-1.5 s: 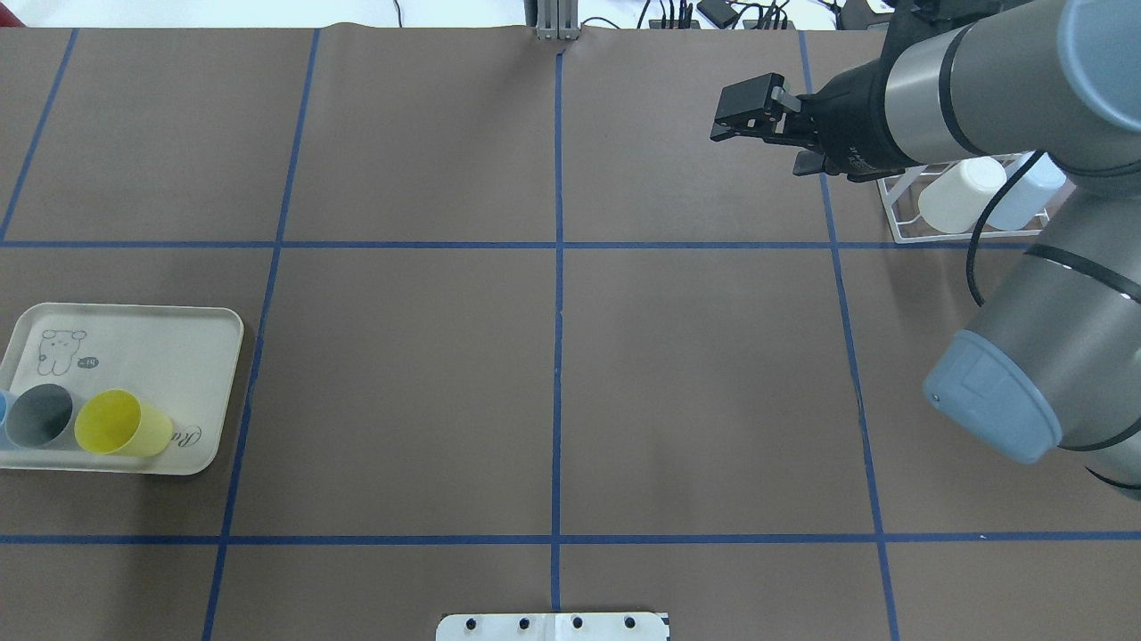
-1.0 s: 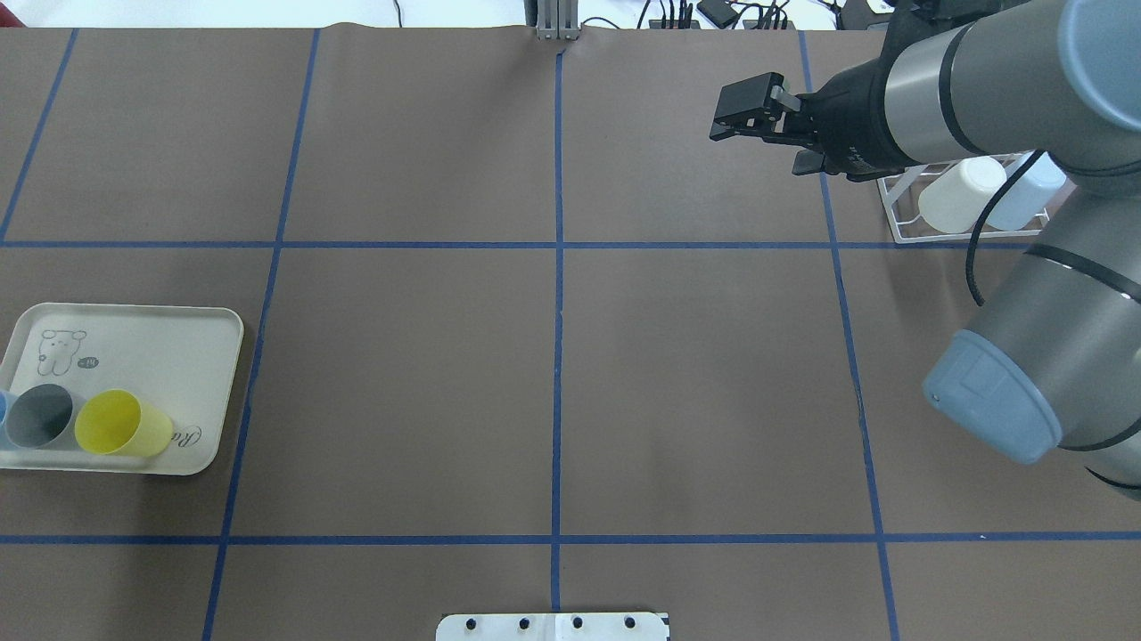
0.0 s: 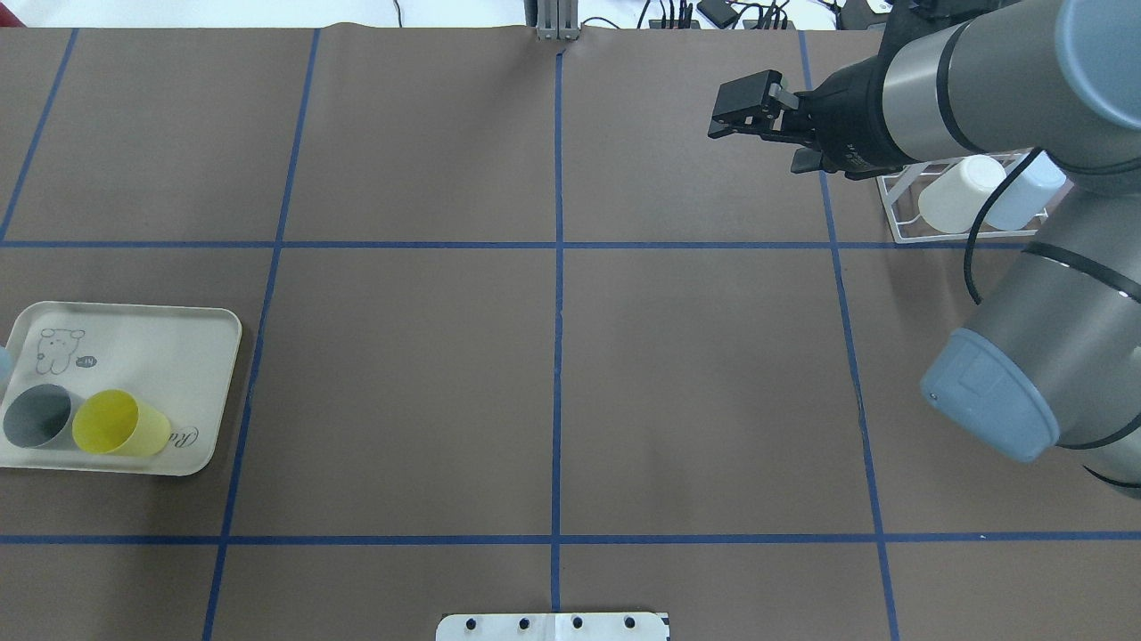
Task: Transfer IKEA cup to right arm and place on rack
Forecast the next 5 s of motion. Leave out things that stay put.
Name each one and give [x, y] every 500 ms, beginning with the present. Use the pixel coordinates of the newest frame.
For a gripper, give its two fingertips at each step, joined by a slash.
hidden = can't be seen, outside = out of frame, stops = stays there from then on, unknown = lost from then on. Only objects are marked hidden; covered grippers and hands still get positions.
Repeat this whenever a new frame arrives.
light blue cup: [0, 365] [77, 255] [154, 145] [232, 55] [313, 48] [393, 40] [447, 43] [489, 51] [531, 59] [555, 65] [564, 71]
robot's left gripper: outside outside [29, 64]/[32, 64] [234, 86]/[235, 84] [382, 99]/[382, 96] [423, 85]/[423, 82] [473, 90]/[472, 87] [523, 107]/[522, 104] [546, 103]/[545, 100] [562, 108]/[561, 106] [572, 114]/[570, 111]
robot's right gripper: [716, 131]/[791, 162] [713, 127]/[788, 160] [704, 112]/[777, 150] [682, 71]/[742, 129] [634, 23]/[674, 93] outside/[609, 79] [579, 2]/[594, 83] [575, 4]/[591, 85] [571, 11]/[588, 91] stops

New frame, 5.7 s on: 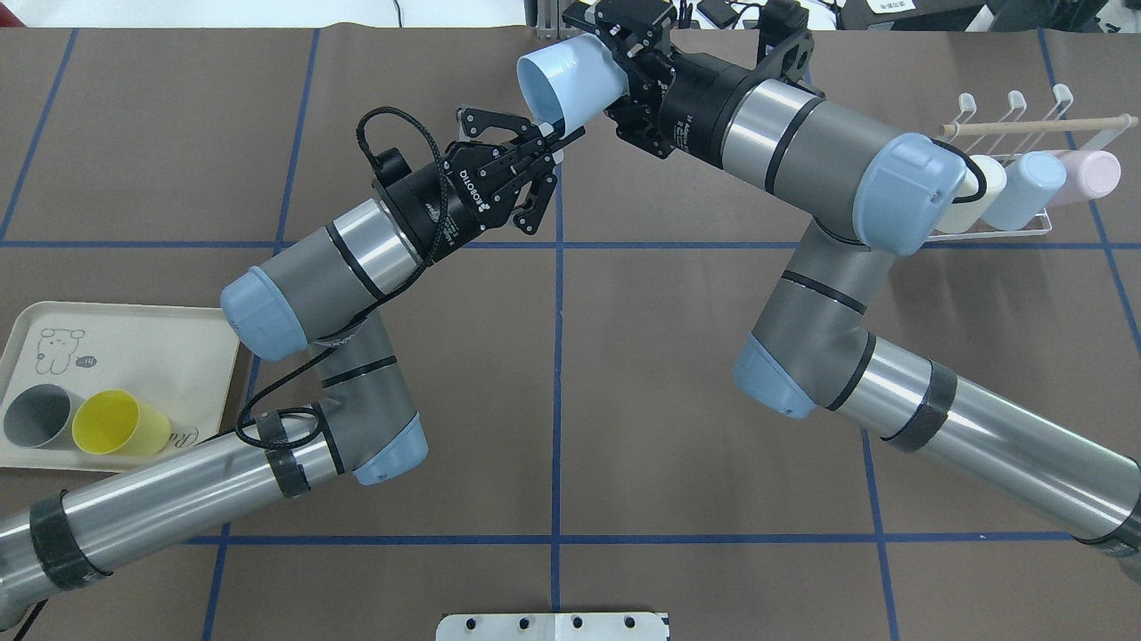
light blue cup: [572, 80] [576, 72] [592, 53] [673, 37] [824, 24] [961, 20] [1055, 46] [1093, 59] [1086, 61] [1080, 65] [1059, 86]
robot's left gripper: [581, 124]/[579, 121] [582, 134]/[575, 118] [580, 173]/[545, 93] [574, 166]/[538, 83] [538, 141]/[515, 65] [482, 134]/[481, 65] [403, 126]/[413, 61] [381, 134]/[393, 72] stops
robot's right gripper: [572, 13]/[587, 87] [571, 17]/[582, 73] outside/[593, 57] outside outside outside outside/[1137, 0] [1081, 7]/[1132, 9] [1079, 9]/[1131, 9] [1060, 27]/[1111, 26] [1059, 39]/[1110, 38]

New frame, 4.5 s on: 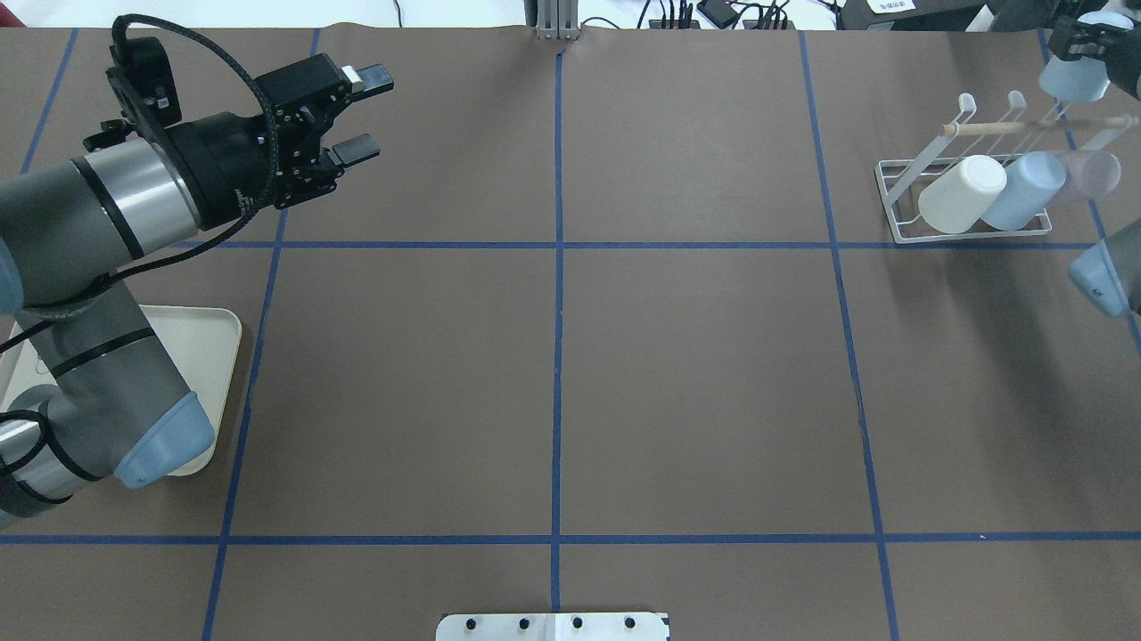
light blue cup: [1080, 64] [1060, 85] [1046, 101] [1043, 105] stops
grey cup: hidden hidden hidden hidden [45, 417] [45, 417] [45, 417] [45, 417] [45, 417] [45, 417] [39, 384]
robot's left gripper: [376, 140]/[388, 79] [377, 141]/[389, 79] [377, 140]/[388, 78] [355, 142]/[372, 85] [229, 158]/[266, 126] [61, 260]/[109, 259] outside outside/[9, 408] outside/[47, 410] [1, 392]/[49, 412] [24, 405]/[39, 412]
robot's right gripper: [1061, 26]/[1112, 25] [1059, 39]/[1110, 38] [1051, 39]/[1122, 38] [1069, 5]/[1137, 6] outside outside/[1025, 4] outside/[951, 36] outside/[935, 48] outside/[915, 63] [887, 2]/[908, 68] [886, 3]/[907, 68]

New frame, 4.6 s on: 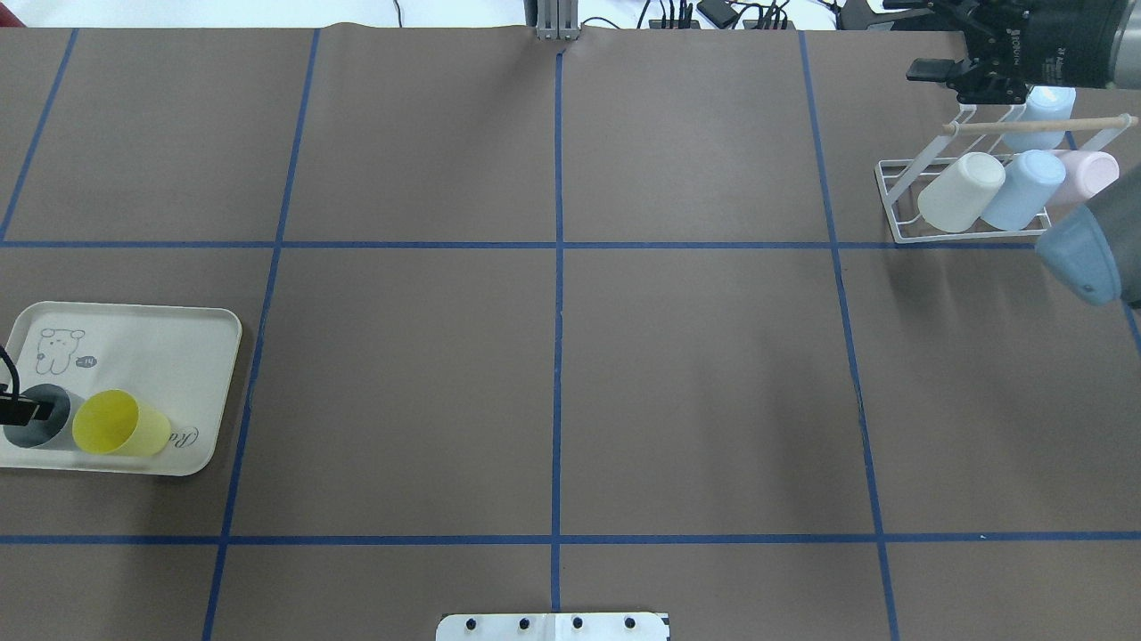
grey cup: [45, 417] [37, 374] [29, 330] [53, 236] [152, 118] [320, 56] [421, 18] [441, 4] [469, 14] [497, 28] [517, 41]
robot's left gripper: [4, 394]/[49, 413] [27, 408]/[34, 411] [1, 370]/[3, 370] outside [115, 122]/[116, 121] [299, 88]/[299, 86] [410, 57]/[410, 54] [433, 32]/[432, 30] [474, 56]/[473, 54] [497, 70]/[496, 68] [523, 93]/[522, 91]
robot's right gripper: [886, 2]/[908, 68] [886, 2]/[907, 68] [877, 8]/[898, 73] [816, 34]/[841, 96] [739, 47]/[766, 109] [664, 52]/[688, 119] [601, 6]/[617, 89] outside/[570, 77] stops

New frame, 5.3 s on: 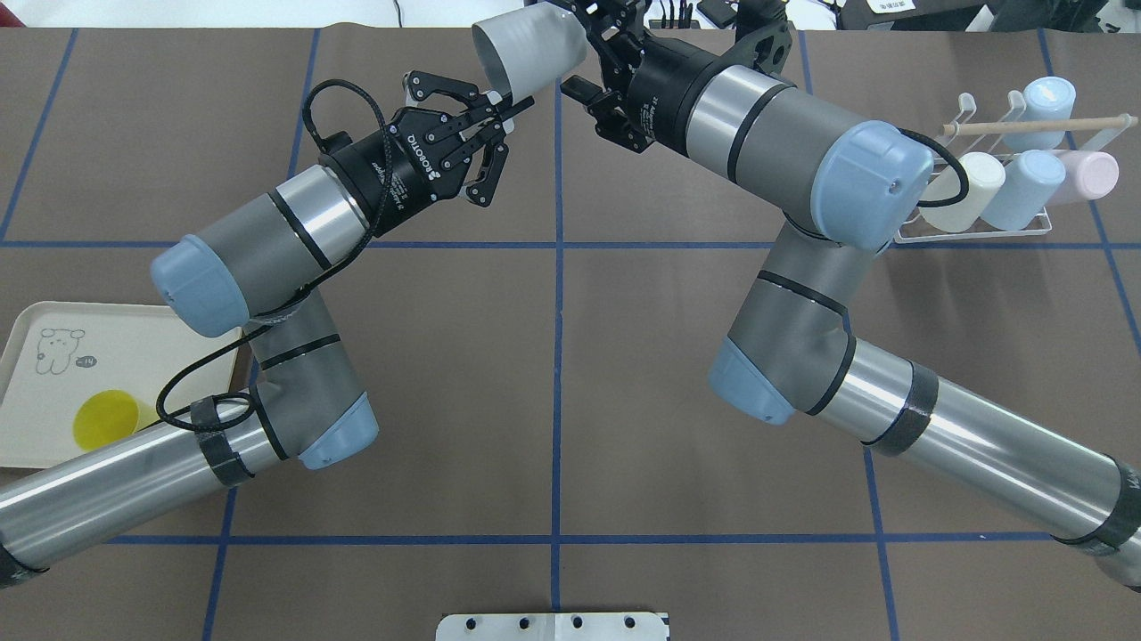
grey cup: [530, 50] [534, 53] [539, 56] [543, 59] [594, 41] [648, 21] [716, 5] [885, 12] [988, 34] [1022, 47] [1025, 55]
robot's left gripper: [529, 95]/[528, 93] [534, 98]/[533, 96] [543, 105]/[542, 103] [545, 104]/[544, 102] [550, 129]/[527, 79] [544, 149]/[502, 59] [523, 145]/[491, 58] [476, 155]/[473, 80] [365, 160]/[385, 101] [317, 169]/[344, 118] [311, 173]/[338, 123]
robot's right gripper: outside/[568, 80] outside/[567, 81] outside/[567, 82] [550, 0]/[563, 77] [550, 2]/[560, 66] outside/[594, 26] outside outside [985, 6]/outside [997, 28]/[1051, 20] [998, 37]/[1051, 29]

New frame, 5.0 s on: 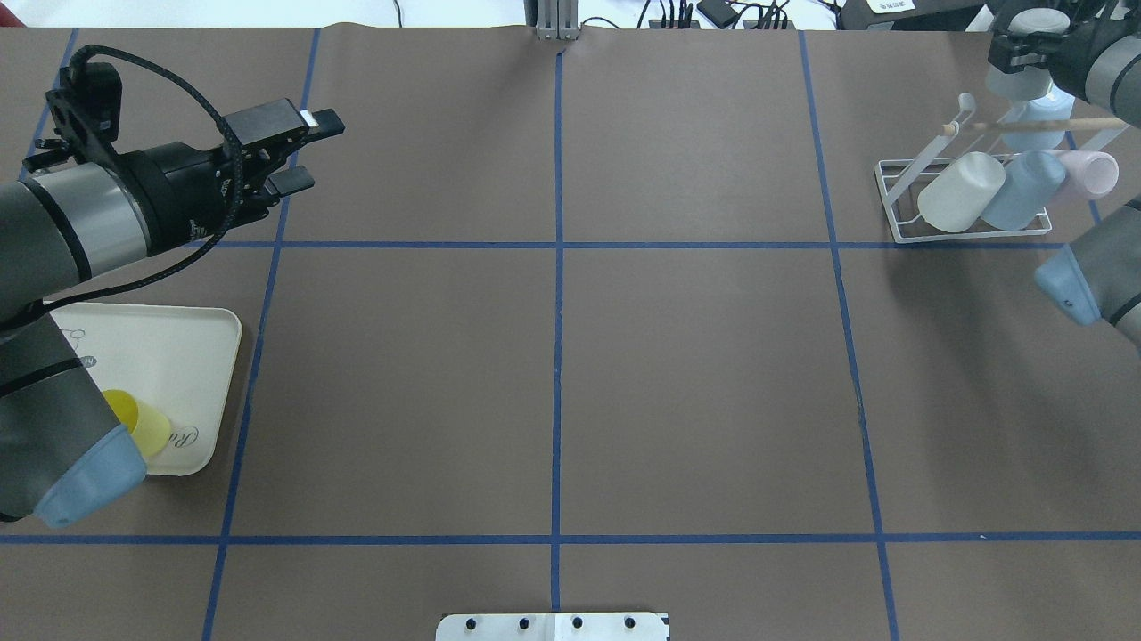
grey cup: [1025, 55] [1019, 68] [1019, 80] [1021, 89] [1027, 91] [1034, 93] [1024, 101] [1013, 110] [1004, 117] stops
robot's left gripper: [311, 173]/[338, 123] [312, 175]/[339, 126] [313, 177]/[340, 128] [313, 178]/[340, 128] [314, 177]/[341, 127] [314, 177]/[341, 127] [314, 178]/[341, 128] [307, 183]/[335, 135] [215, 223]/[257, 198] [61, 300]/[113, 301] [7, 387]/[66, 397]
robot's right gripper: [998, 38]/[1051, 30] [990, 51]/[1042, 42] [985, 72]/[1035, 64] [986, 82]/[1036, 74] [985, 86]/[1035, 77] [1005, 82]/[1055, 75] [1007, 75]/[1077, 65] [993, 58]/[1063, 52] [955, 40]/[1019, 45] [922, 39]/[984, 59] [903, 43]/[960, 76]

